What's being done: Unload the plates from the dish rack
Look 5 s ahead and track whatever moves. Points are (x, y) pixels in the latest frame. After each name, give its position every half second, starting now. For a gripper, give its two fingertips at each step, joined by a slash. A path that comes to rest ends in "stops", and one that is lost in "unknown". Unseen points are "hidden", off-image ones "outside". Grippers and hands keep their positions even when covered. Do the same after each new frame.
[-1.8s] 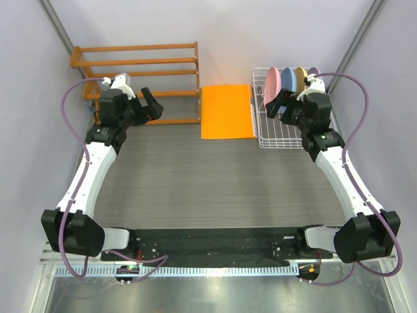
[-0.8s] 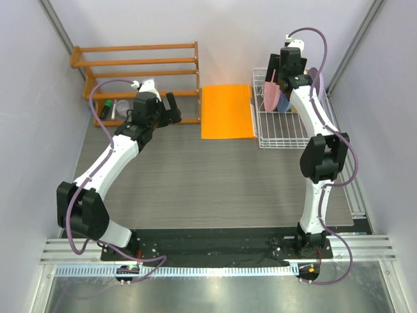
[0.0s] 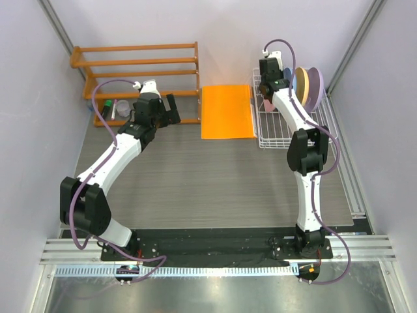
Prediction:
pink plate: (272, 89) hidden hidden (245, 89) (215, 122) (204, 130) (194, 142) (184, 158) (180, 162) stops
robot's left gripper: (155, 118)/(177, 113) (154, 118)/(176, 113) (155, 119)/(177, 114) (171, 121)/(191, 117) (181, 131)/(196, 126) (188, 131)/(189, 130) (175, 143)/(176, 143) (164, 160)/(167, 159) (150, 172)/(162, 167) (152, 161)/(166, 155) (160, 155)/(174, 150)
robot's right gripper: (278, 88)/(281, 87) (280, 84)/(280, 84) (282, 79)/(283, 79) (274, 83)/(275, 83) (235, 125)/(236, 125) (227, 128)/(227, 128) (225, 129)/(237, 130) (239, 124)/(252, 125) (270, 111)/(285, 114) (280, 90)/(296, 91) (287, 91)/(300, 89)

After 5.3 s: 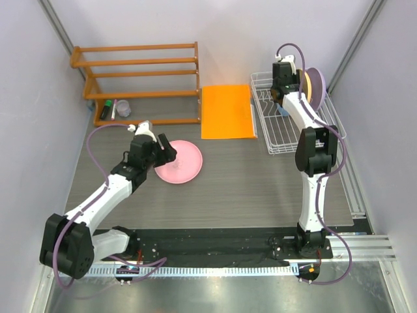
blue plate: (287, 93) (287, 93) hidden (264, 75) (232, 107) (206, 130) (203, 135) (200, 141) (188, 143) (180, 152) (179, 158)
robot's left gripper: (161, 155)/(175, 151) (163, 155)/(174, 152) (157, 156)/(177, 150) (164, 152)/(183, 147) (178, 142)/(195, 139) (185, 146)/(197, 143) (186, 143)/(190, 142) (184, 145)/(185, 145) (167, 150)/(168, 149) (159, 160)/(160, 160) (156, 164)/(162, 162)
robot's right gripper: (293, 92)/(300, 91) (298, 90)/(299, 90) (298, 85)/(299, 84) (285, 79)/(287, 79) (246, 121)/(247, 121) (226, 132)/(227, 132) (227, 135)/(228, 135) (220, 139)/(231, 140) (224, 140)/(239, 140) (235, 135)/(251, 136) (256, 125)/(273, 128)

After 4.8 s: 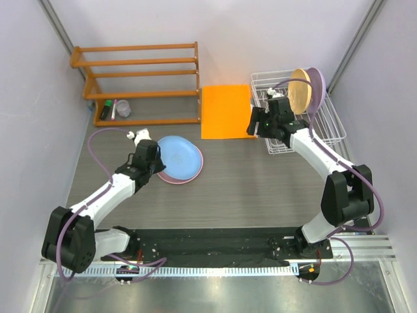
yellow plate: (300, 91) (300, 91) hidden (300, 91) hidden hidden (300, 88) (282, 96) (239, 118) (214, 132) (208, 136)
robot's left gripper: (157, 163)/(161, 162) (151, 165)/(167, 160) (158, 156)/(179, 150) (165, 152)/(185, 148) (168, 154)/(187, 149) (169, 154)/(188, 150) (169, 154)/(188, 150) (168, 151)/(188, 147) (173, 146)/(192, 143) (177, 143)/(195, 140) (185, 142)/(189, 141)
robot's right gripper: (248, 130)/(265, 132) (268, 110)/(288, 114) (291, 95)/(312, 97) (294, 97)/(311, 95) (305, 93)/(313, 92) (307, 91)/(309, 90) (309, 91)/(311, 91) (314, 79)/(316, 80) (258, 118)/(260, 118) (231, 136)/(233, 136) (224, 140)/(225, 140)

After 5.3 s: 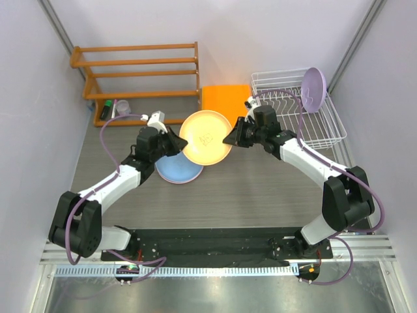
yellow plate: (206, 138) (195, 144) (184, 152) (181, 158) stops
purple plate: (313, 90) (313, 90) (313, 90) (313, 90) (313, 90) hidden hidden hidden hidden (288, 81) (249, 112)
robot's left gripper: (185, 142)/(187, 142) (174, 149)/(175, 149) (159, 155)/(160, 155) (154, 163)/(166, 159) (153, 155)/(173, 149) (169, 150)/(188, 146) (172, 152)/(190, 149) (173, 154)/(191, 150) (173, 154)/(191, 150) (173, 148)/(191, 144) (176, 145)/(193, 143)
robot's right gripper: (224, 141)/(226, 142) (225, 141)/(233, 142) (235, 139)/(244, 141) (255, 124)/(266, 126) (292, 99)/(309, 103) (315, 92)/(331, 94) (324, 88)/(332, 89) (326, 91)/(327, 91) (333, 82)/(333, 82) (324, 79)/(324, 79) (267, 124)/(267, 124)

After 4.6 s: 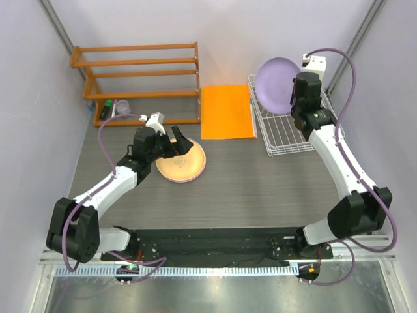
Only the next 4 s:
purple plate: (279, 85) (238, 122) (217, 140) (210, 144) (195, 146) (184, 150) (181, 155) stops
robot's left gripper: (174, 146)/(192, 143) (177, 146)/(194, 145) (184, 146)/(199, 145) (189, 145)/(189, 145) (174, 150)/(174, 150) (160, 156)/(161, 156) (152, 161)/(170, 155) (148, 146)/(170, 141) (143, 145)/(165, 141)
robot's right gripper: (304, 92)/(304, 92) (257, 133)/(257, 133) (240, 141)/(240, 141) (234, 144)/(235, 144) (231, 144)/(238, 144) (232, 144)/(239, 144) (233, 143)/(241, 143) (255, 142)/(269, 141) (273, 146)/(296, 150)

